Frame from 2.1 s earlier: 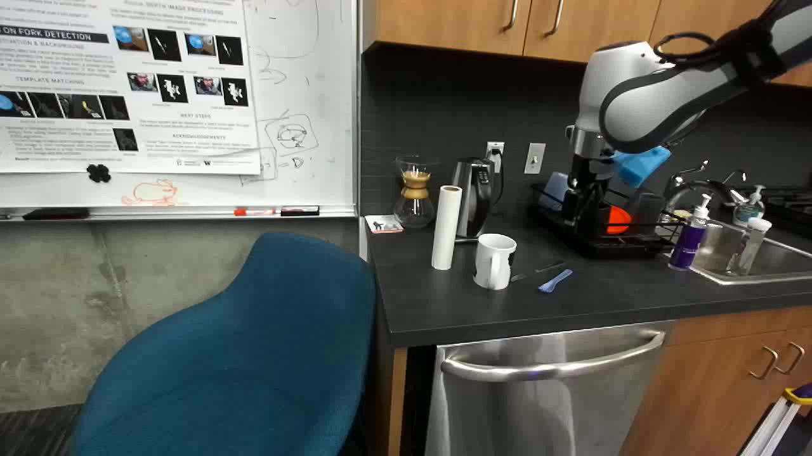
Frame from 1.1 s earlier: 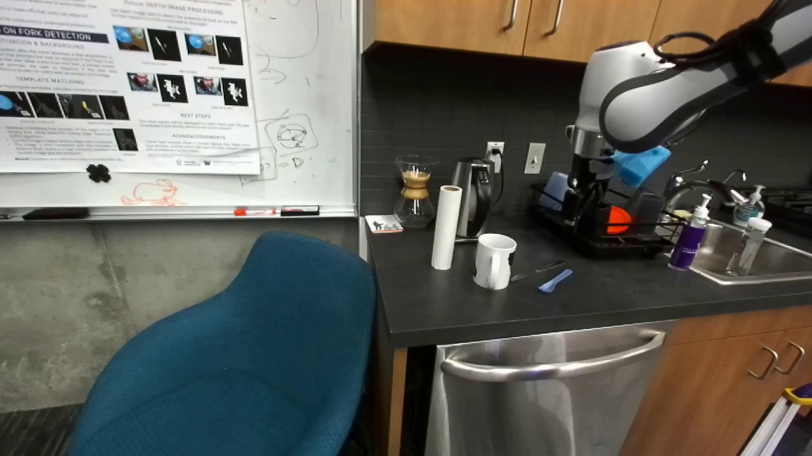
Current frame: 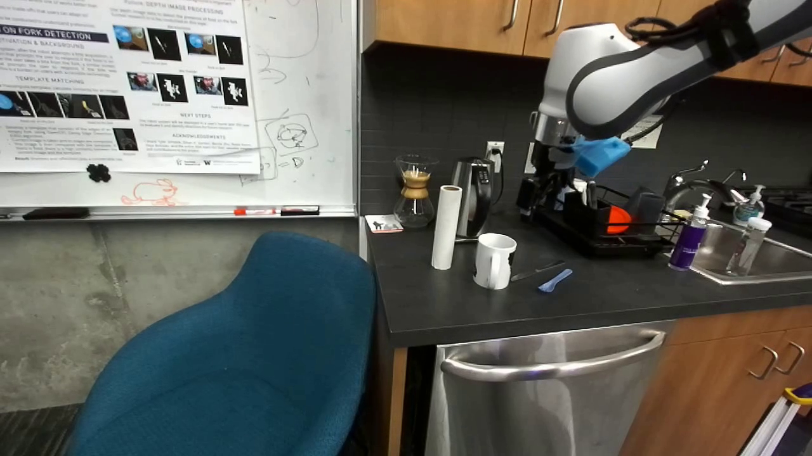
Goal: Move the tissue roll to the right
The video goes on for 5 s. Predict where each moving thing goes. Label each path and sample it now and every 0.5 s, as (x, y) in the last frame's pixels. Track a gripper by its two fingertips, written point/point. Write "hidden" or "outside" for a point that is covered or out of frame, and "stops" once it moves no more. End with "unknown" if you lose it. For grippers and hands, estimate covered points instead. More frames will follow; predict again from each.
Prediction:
gripper: (547, 209)/(526, 224) (509, 204)/(488, 219) (485, 181)/(464, 194) (464, 179)/(446, 190) (452, 181)/(435, 192) (449, 179)/(431, 190) (450, 180)/(432, 190) (449, 179)/(439, 184) (452, 183)/(452, 183) stops

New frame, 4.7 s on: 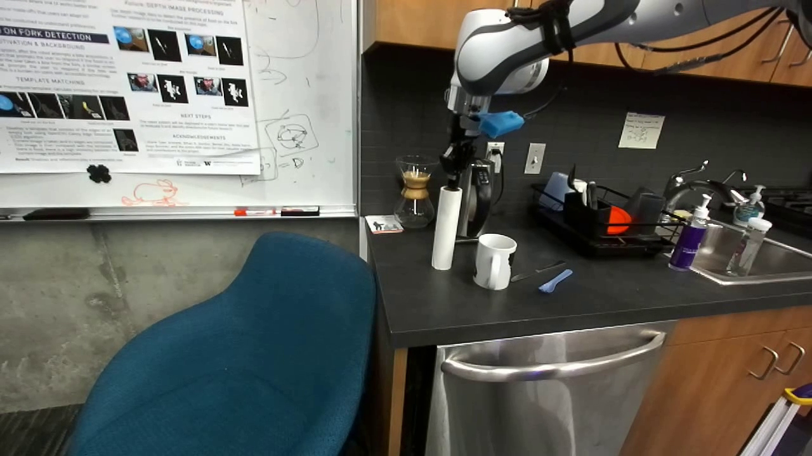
white tissue roll: (445, 228) (445, 228) (445, 228) (445, 227) (445, 225) (443, 222) (443, 232) (470, 235) (497, 237) (526, 238) (560, 231)
gripper: (453, 187)/(453, 188) (452, 192)/(452, 192) (451, 198)/(451, 198) (452, 196)/(448, 199) (452, 195)/(447, 198) (449, 192)/(444, 194) (450, 198)/(445, 201) (463, 206)/(458, 209) (494, 206)/(488, 210) (537, 202)/(532, 204) (572, 194)/(568, 196)

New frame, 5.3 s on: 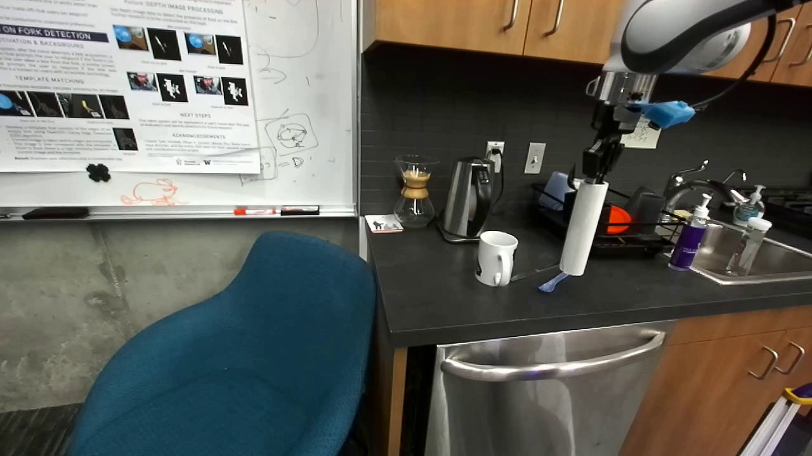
white tissue roll: (582, 227) (609, 227) (628, 226) (647, 224) (657, 224) (664, 223) (669, 224) (673, 226) (672, 230) stops
gripper: (593, 193)/(588, 195) (620, 193)/(615, 196) (643, 195)/(637, 197) (662, 196)/(654, 197) (673, 194)/(665, 195) (680, 195)/(671, 196) (686, 198)/(677, 199) (687, 198)/(678, 199) (687, 201)/(678, 202) stops

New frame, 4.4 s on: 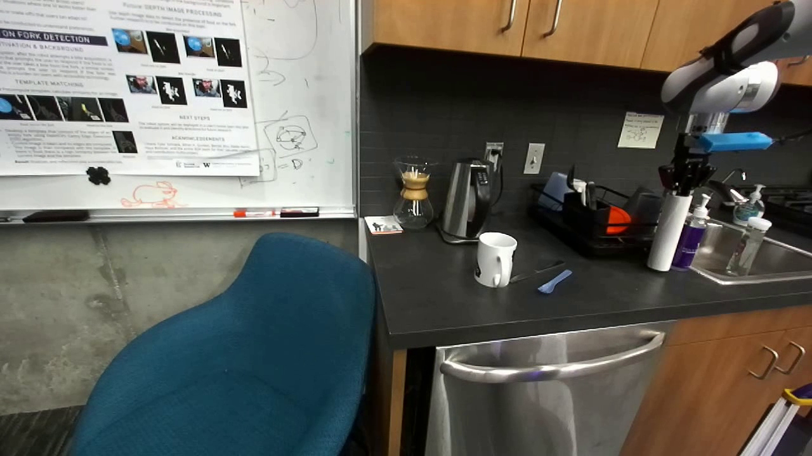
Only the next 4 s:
gripper: (682, 203)/(673, 203) (682, 204)/(673, 204) (677, 203)/(677, 203) (676, 191)/(675, 191) (673, 181)/(673, 181) (655, 183)/(655, 183) (641, 182)/(641, 182) (627, 185)/(627, 185) (614, 184)/(610, 185)

